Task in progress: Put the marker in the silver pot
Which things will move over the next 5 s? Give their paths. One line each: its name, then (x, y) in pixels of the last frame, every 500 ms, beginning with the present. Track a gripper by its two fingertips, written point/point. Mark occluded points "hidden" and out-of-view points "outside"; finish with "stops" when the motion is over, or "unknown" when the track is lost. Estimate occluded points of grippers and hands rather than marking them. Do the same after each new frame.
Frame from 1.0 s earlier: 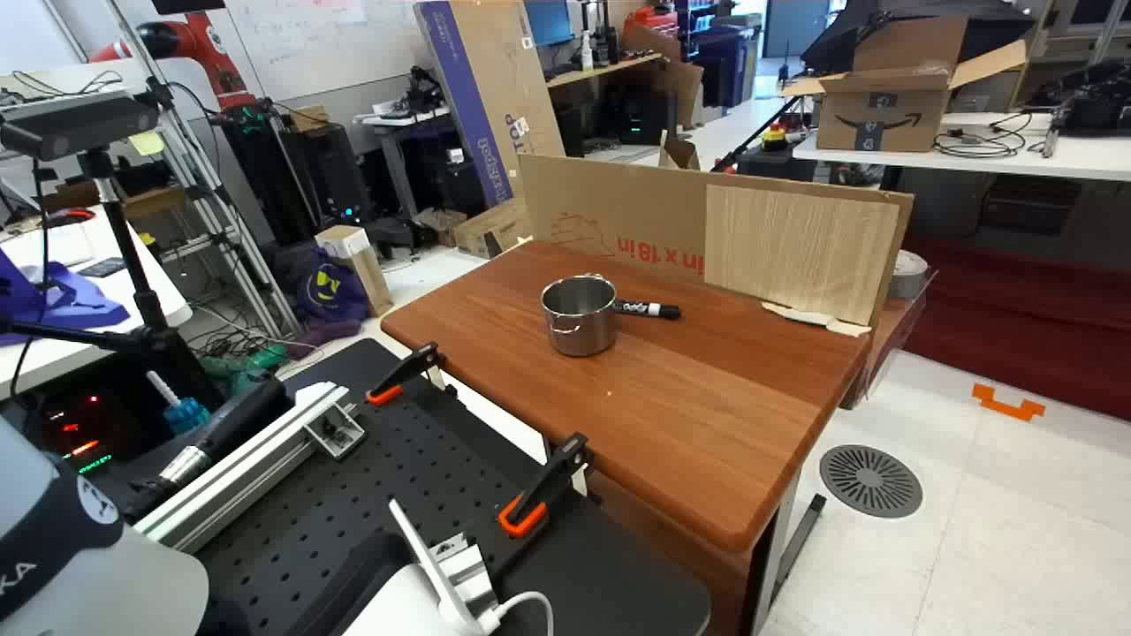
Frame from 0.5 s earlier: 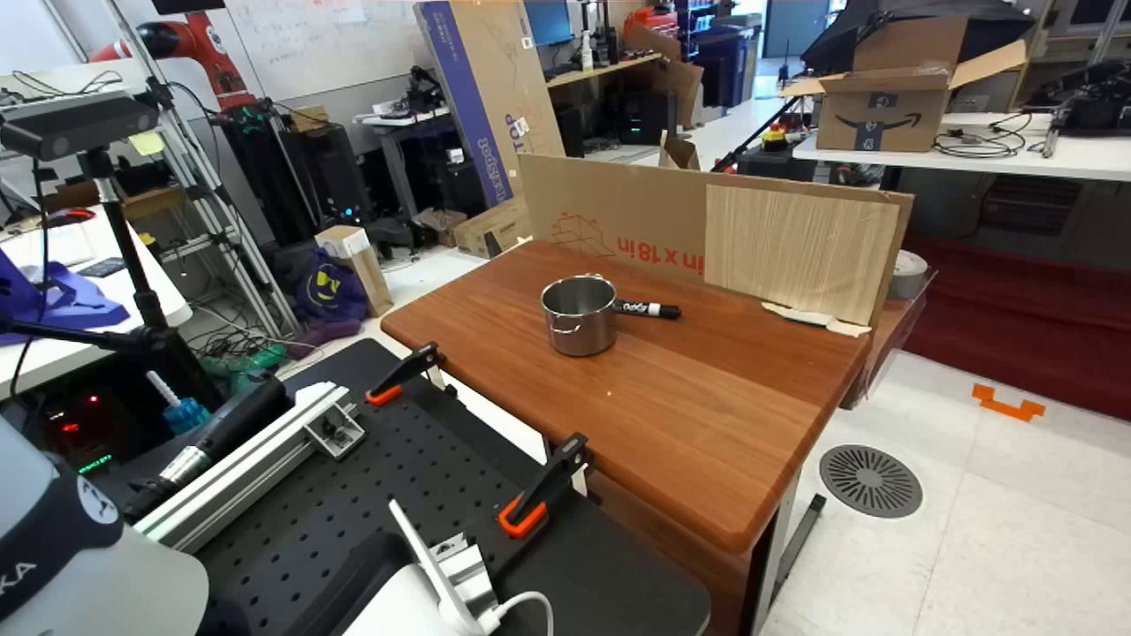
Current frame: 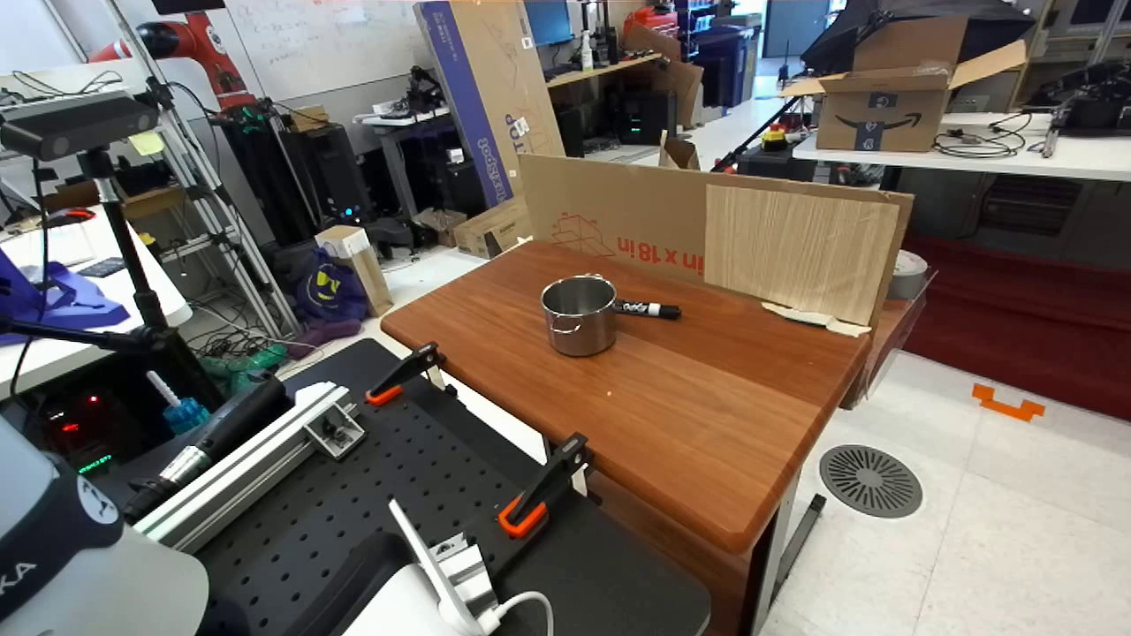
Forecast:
gripper: outside outside outside outside outside (558, 61)/(540, 42) (616, 152)/(608, 122) (646, 222)/(646, 190) (659, 269)/(664, 238) (661, 297)/(668, 268) (668, 314)/(675, 286)

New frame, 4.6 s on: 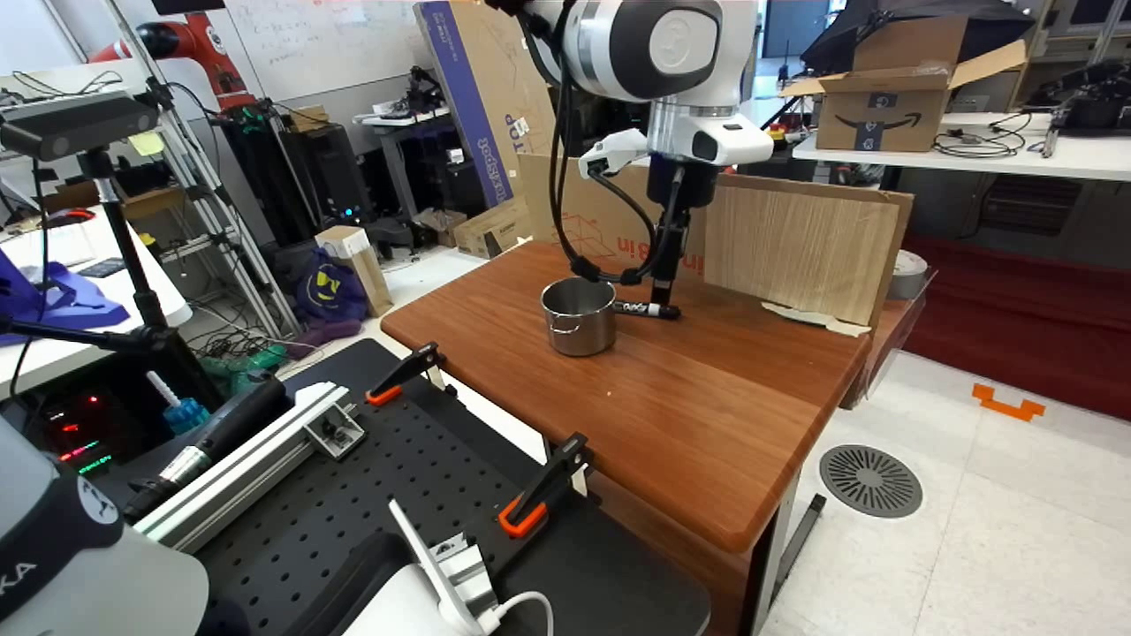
black Expo marker: (643, 309) (643, 309) (643, 309) (647, 302) (667, 252) (657, 222) (644, 247) (632, 269) (618, 281) (602, 290) (597, 299)
gripper: (661, 303)/(669, 274) (669, 318)/(676, 289) (670, 323)/(673, 306) (679, 312)/(679, 305) (710, 251)/(710, 244) (696, 218)/(695, 212) (683, 241)/(680, 235) (676, 252)/(673, 247) (662, 262)/(658, 258) (637, 270)/(633, 266) (633, 279)/(624, 271)

